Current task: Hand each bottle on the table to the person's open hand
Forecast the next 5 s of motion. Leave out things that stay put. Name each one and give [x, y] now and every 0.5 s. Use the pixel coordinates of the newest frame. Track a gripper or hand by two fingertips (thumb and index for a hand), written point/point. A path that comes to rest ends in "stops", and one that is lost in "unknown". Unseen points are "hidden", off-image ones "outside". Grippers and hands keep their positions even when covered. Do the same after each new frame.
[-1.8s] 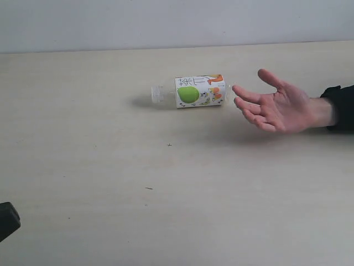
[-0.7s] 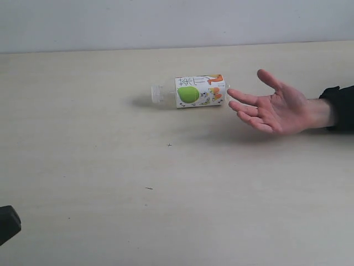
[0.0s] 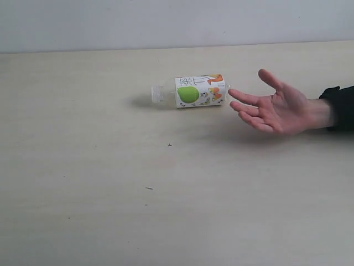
robot's left gripper: outside outside [137, 69]/[137, 69] [184, 53]/[184, 53] [220, 66]/[220, 67] [218, 66]/[219, 66] [193, 69]/[193, 70] [193, 72]/[193, 72] [195, 46]/[204, 76] [184, 58]/[186, 93] [188, 67]/[188, 101]

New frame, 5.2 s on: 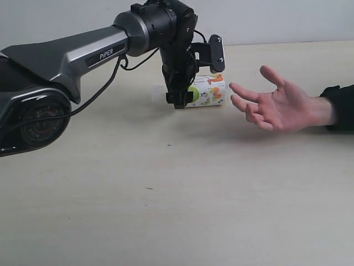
clear plastic bottle with fruit label: [192, 92] [192, 91] [184, 81] [219, 78] [254, 75] [279, 85] [280, 94] [277, 95] [275, 96] [270, 98] [265, 74]
person's hand: [263, 68]/[231, 85] [260, 73]/[233, 86] [260, 71]/[231, 88] [260, 72]/[229, 88] [260, 72]/[227, 89] [261, 73]/[227, 93] [263, 76]/[229, 102] [265, 78]/[229, 108] [268, 79]/[230, 113] [274, 78]/[228, 119] [288, 65]/[243, 86]
robot's left gripper: [187, 74]/[187, 107] [185, 79]/[184, 111] [170, 77]/[173, 103] [184, 51]/[211, 66] [262, 60]/[306, 73] [272, 106]/[316, 103] [271, 117]/[313, 113] [267, 122]/[307, 117] [263, 123]/[311, 116] [263, 114]/[314, 107] [260, 56]/[295, 53]

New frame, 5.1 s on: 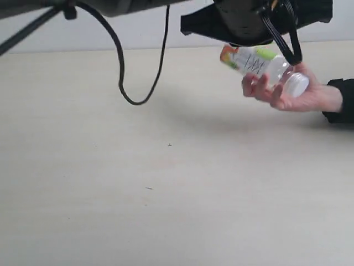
robot's left gripper: [262, 41]/[266, 41] [191, 34]/[192, 34] outside outside [58, 114]/[59, 114] outside outside outside outside outside outside

